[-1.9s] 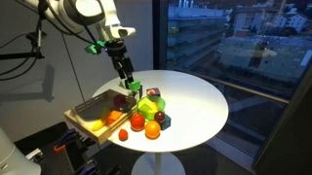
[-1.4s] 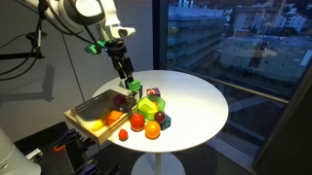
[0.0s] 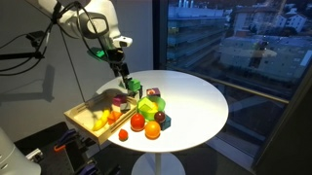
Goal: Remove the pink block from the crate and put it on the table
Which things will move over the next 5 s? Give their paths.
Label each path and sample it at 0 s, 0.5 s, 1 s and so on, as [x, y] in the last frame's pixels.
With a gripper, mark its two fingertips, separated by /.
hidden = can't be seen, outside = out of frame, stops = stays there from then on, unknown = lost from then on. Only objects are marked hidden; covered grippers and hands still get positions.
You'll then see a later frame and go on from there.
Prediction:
gripper: [126, 82]/[118, 77] [124, 84]/[115, 79] [124, 89]/[115, 85] [124, 95]/[115, 91] [124, 97]/[114, 93] [126, 96]/[116, 93] [127, 97]/[118, 94] [127, 97]/[117, 94] [127, 95]/[118, 92] [128, 93]/[118, 91] [127, 96]/[117, 93]

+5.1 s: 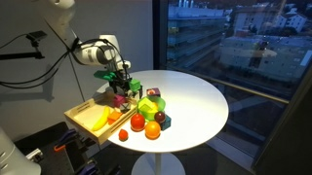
pink block: [119, 101] [119, 101] [119, 101] [119, 101] [120, 101] [119, 96] [119, 89] [120, 85] [124, 87] [127, 88] [128, 89]
gripper: [126, 96]/[117, 93] [126, 97]/[116, 94] [126, 99]/[116, 96] [125, 100]/[117, 98] [124, 100]/[119, 98] [124, 95]/[119, 93] [123, 88]/[118, 86] [124, 84]/[119, 82] [126, 81]/[120, 79] stops

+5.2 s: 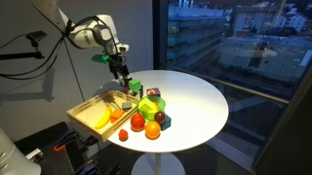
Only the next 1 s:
gripper: [126, 82]/[118, 79] [123, 80]/[114, 78] [120, 77]/[112, 74]

